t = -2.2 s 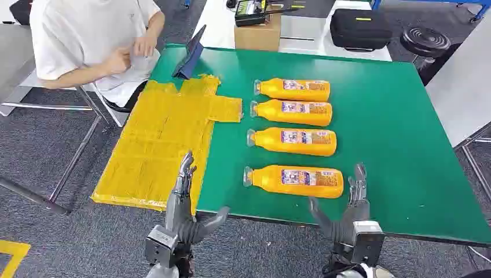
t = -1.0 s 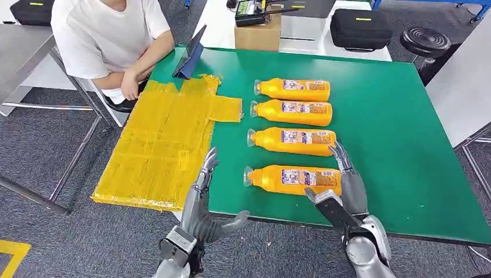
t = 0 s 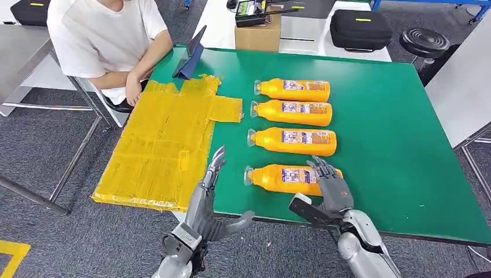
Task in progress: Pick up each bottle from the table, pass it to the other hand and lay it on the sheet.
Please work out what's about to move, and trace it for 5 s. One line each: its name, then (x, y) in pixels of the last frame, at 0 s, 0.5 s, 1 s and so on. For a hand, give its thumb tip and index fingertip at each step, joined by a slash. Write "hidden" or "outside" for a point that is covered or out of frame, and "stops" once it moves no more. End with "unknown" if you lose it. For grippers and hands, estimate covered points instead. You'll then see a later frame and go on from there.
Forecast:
orange detergent bottle: (295, 180) (295, 180) (295, 179) (296, 171) (302, 160) (302, 156) (294, 158) (250, 167) (227, 178) (219, 180) (211, 177)
orange detergent bottle: (294, 141) (294, 141) (294, 141) (294, 140) (295, 135) (294, 136) (294, 136) (294, 136) (294, 136) (295, 151) (298, 167)
left robot hand: (252, 213)/(224, 146) (252, 214)/(223, 148) (251, 214)/(223, 148) (252, 212)/(223, 147) (248, 206)/(217, 145) (229, 190)/(195, 144) (241, 208)/(217, 158) (243, 207)/(223, 164) (238, 199)/(223, 154) (235, 196)/(216, 157) (223, 187)/(205, 158)
right robot hand: (298, 200)/(308, 160) (295, 200)/(304, 160) (295, 198)/(303, 159) (298, 188)/(311, 155) (306, 181)/(322, 156) (301, 185)/(315, 156) (291, 188)/(309, 158) (259, 197)/(266, 159) (237, 208)/(244, 167) (230, 211)/(235, 169) (223, 206)/(235, 158)
human hand on the left: (140, 97)/(136, 105) (140, 97)/(136, 105) (141, 97)/(136, 106) (142, 100)/(137, 108) (143, 101)/(139, 109) (141, 101)/(137, 110) (140, 98)/(135, 107) (134, 28)/(138, 37) (257, 82)/(270, 98) (292, 128)/(304, 142) (294, 148)/(307, 161)
human hand on the right: (123, 76)/(114, 81) (123, 76)/(114, 81) (123, 76)/(114, 81) (124, 79)/(116, 83) (125, 80)/(117, 84) (124, 80)/(115, 84) (124, 78)/(115, 83) (127, 95)/(133, 105) stops

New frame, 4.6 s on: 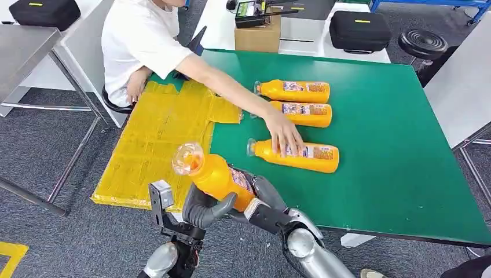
orange detergent bottle: (219, 180) (209, 176) (188, 164) (176, 135) (175, 119) (170, 144) (180, 154) (176, 136) (167, 113) (166, 101) (170, 96)
orange detergent bottle: (295, 155) (298, 170) (298, 178) (298, 179) (298, 179) (298, 179) (298, 179) (298, 179) (298, 179) (297, 176) (296, 170)
left robot hand: (234, 195)/(214, 158) (220, 185)/(203, 158) (201, 169)/(181, 151) (192, 146)/(166, 123) (185, 138)/(168, 105) (184, 156)/(176, 129) (196, 168)/(197, 132) (174, 154)/(172, 119) (143, 135)/(135, 104) (135, 134)/(121, 99) (143, 144)/(122, 101)
right robot hand: (229, 211)/(234, 169) (221, 205)/(235, 156) (235, 210)/(247, 147) (251, 223)/(260, 147) (244, 224)/(270, 150) (240, 213)/(276, 149) (242, 210)/(280, 150) (257, 208)/(284, 153) (276, 205)/(289, 157) (289, 199)/(297, 159) (300, 192)/(309, 158)
human hand on the left: (295, 137)/(305, 150) (294, 150)/(307, 164) (297, 139)/(311, 154) (206, 56)/(216, 68) (136, 37)/(141, 45) (138, 52)/(143, 55) (126, 81)/(131, 93) (126, 91)/(131, 104) (131, 93)/(136, 106) (134, 76)/(140, 86) (136, 46)/(142, 53)
bystander's hand: outside outside outside (473, 143)/(467, 166) (454, 157)/(437, 173) (466, 162)/(447, 171) outside outside outside outside outside

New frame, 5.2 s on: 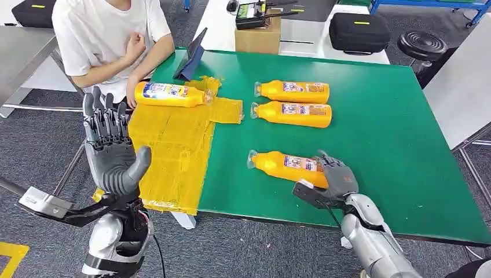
orange detergent bottle: (296, 168) (295, 163) (285, 149) (302, 143) (270, 149) (227, 157) (193, 166) (199, 177) (204, 179) (203, 176) (191, 155)
orange detergent bottle: (293, 114) (293, 114) (293, 114) (293, 114) (295, 128) (298, 145) (300, 164) (302, 187) (300, 185) stops
left robot hand: (147, 148)/(123, 102) (151, 147)/(129, 101) (181, 148)/(166, 135) (204, 173)/(191, 155) (214, 183)/(197, 153) (221, 190)/(199, 146) (223, 193)/(198, 139) (209, 184)/(189, 134) (211, 181)/(198, 146) (207, 172)/(197, 149) (197, 156)/(187, 131)
right robot hand: (304, 189)/(313, 157) (305, 179)/(315, 154) (297, 180)/(308, 151) (308, 175)/(324, 146) (284, 183)/(296, 147) (252, 194)/(257, 149) (225, 204)/(226, 154) (222, 208)/(226, 167) (223, 212)/(229, 165) (224, 221)/(238, 163) (246, 234)/(265, 156)
human hand on the left: (137, 34)/(143, 39) (138, 72)/(144, 75) (132, 15)/(137, 26) (267, 67)/(281, 77) (296, 95)/(310, 107) (299, 118)/(312, 131) (301, 140)/(313, 154) (302, 161)/(315, 177) (298, 156)/(312, 171) (250, 98)/(262, 111) (160, 33)/(168, 42)
human hand on the right: (127, 97)/(133, 108) (127, 97)/(133, 108) (127, 96)/(133, 106) (131, 94)/(135, 104) (131, 93)/(135, 103) (131, 92)/(134, 102) (131, 90)/(134, 100) (135, 86)/(137, 98) (134, 87)/(137, 100) (133, 90)/(136, 101) (130, 92)/(134, 102)

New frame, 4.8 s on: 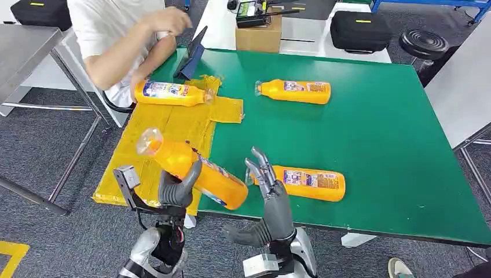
orange detergent bottle: (196, 170) (185, 132) (166, 142) (163, 147) (170, 162) (169, 161) (163, 129) (162, 115) (164, 112) stops
orange detergent bottle: (298, 183) (298, 183) (298, 183) (298, 183) (298, 183) (298, 183) (298, 183) (298, 183) (295, 179) (292, 176) (288, 172)
left robot hand: (199, 160)/(187, 143) (195, 149)/(186, 114) (184, 156)/(182, 125) (184, 159)/(181, 131) (193, 173)/(200, 133) (191, 140)/(183, 108) (159, 145)/(156, 103) (146, 151)/(129, 99) (148, 152)/(125, 96) (151, 153)/(129, 95) (162, 153)/(143, 95)
right robot hand: (226, 229)/(246, 160) (276, 243)/(292, 150) (282, 241)/(287, 148) (283, 240)/(286, 147) (280, 235)/(281, 147) (272, 229)/(278, 150) (275, 205)/(291, 154) (296, 202)/(307, 162) (305, 194)/(317, 156) (305, 187)/(317, 153) (305, 185)/(312, 156)
human hand on the left: (182, 15)/(191, 25) (127, 61)/(133, 66) (132, 62)/(138, 65) (119, 51)/(127, 58) (116, 80)/(120, 86) (133, 136)/(126, 159) (123, 115)/(124, 132) (129, 100)/(126, 112) (125, 66)/(129, 76) (132, 72)/(137, 78) (136, 76)/(141, 80)

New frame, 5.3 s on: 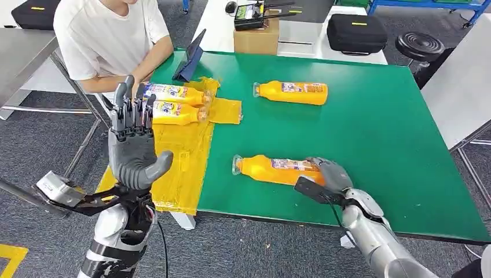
orange detergent bottle: (285, 170) (307, 165) (285, 167) (264, 169) (242, 184) (248, 186) (244, 188) (234, 190) (219, 183) (209, 173) (195, 159)
left robot hand: (170, 153)/(153, 95) (215, 189)/(185, 148) (228, 196)/(202, 155) (241, 203)/(220, 162) (237, 201)/(225, 145) (245, 207)/(232, 145) (253, 209)/(237, 151) (258, 209)/(242, 160) (239, 200)/(221, 160) (229, 190)/(211, 157) (217, 173)/(195, 145)
right robot hand: (305, 185)/(308, 159) (315, 198)/(335, 170) (297, 199)/(315, 166) (278, 200)/(296, 162) (254, 211)/(267, 174) (251, 214)/(264, 177) (251, 215)/(260, 177) (249, 217)/(252, 176) (235, 213)/(229, 164) (221, 213)/(239, 163) (251, 214)/(268, 155)

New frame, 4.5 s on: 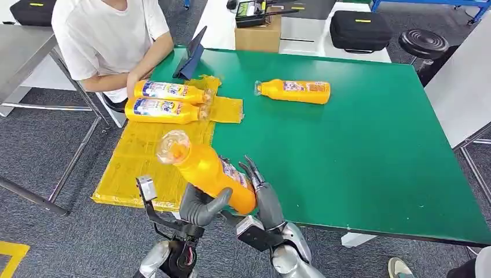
orange detergent bottle: (209, 173) (195, 159) (184, 147) (182, 141) (171, 145) (165, 146) (161, 142) (157, 139) stops
orange detergent bottle: (295, 91) (295, 91) (295, 91) (295, 91) (295, 91) (295, 91) (295, 91) (295, 91) (294, 110) (292, 185) (289, 183)
left robot hand: (229, 190)/(211, 157) (217, 173)/(195, 145) (205, 159)/(180, 134) (194, 155)/(173, 128) (180, 159)/(176, 129) (180, 162)/(175, 130) (193, 164)/(188, 126) (198, 161)/(192, 119) (177, 150)/(158, 112) (169, 165)/(136, 126) (183, 164)/(141, 124)
right robot hand: (221, 213)/(239, 163) (251, 214)/(268, 155) (280, 215)/(299, 148) (300, 213)/(323, 143) (297, 211)/(315, 142) (291, 209)/(302, 142) (289, 209)/(299, 143) (284, 208)/(298, 145) (274, 204)/(306, 152) (289, 207)/(310, 162) (303, 205)/(315, 162)
human hand on the left: (138, 74)/(143, 78) (138, 74)/(143, 78) (138, 74)/(143, 78) (138, 74)/(143, 78) (138, 69)/(143, 73) (135, 55)/(142, 62) (133, 91)/(132, 104) (160, 112)/(158, 125) (272, 100)/(287, 96) (257, 160)/(270, 168) (195, 118)/(207, 136)
bystander's hand: outside outside outside outside (482, 227)/(473, 240) outside outside outside outside outside (484, 124)/(478, 138)

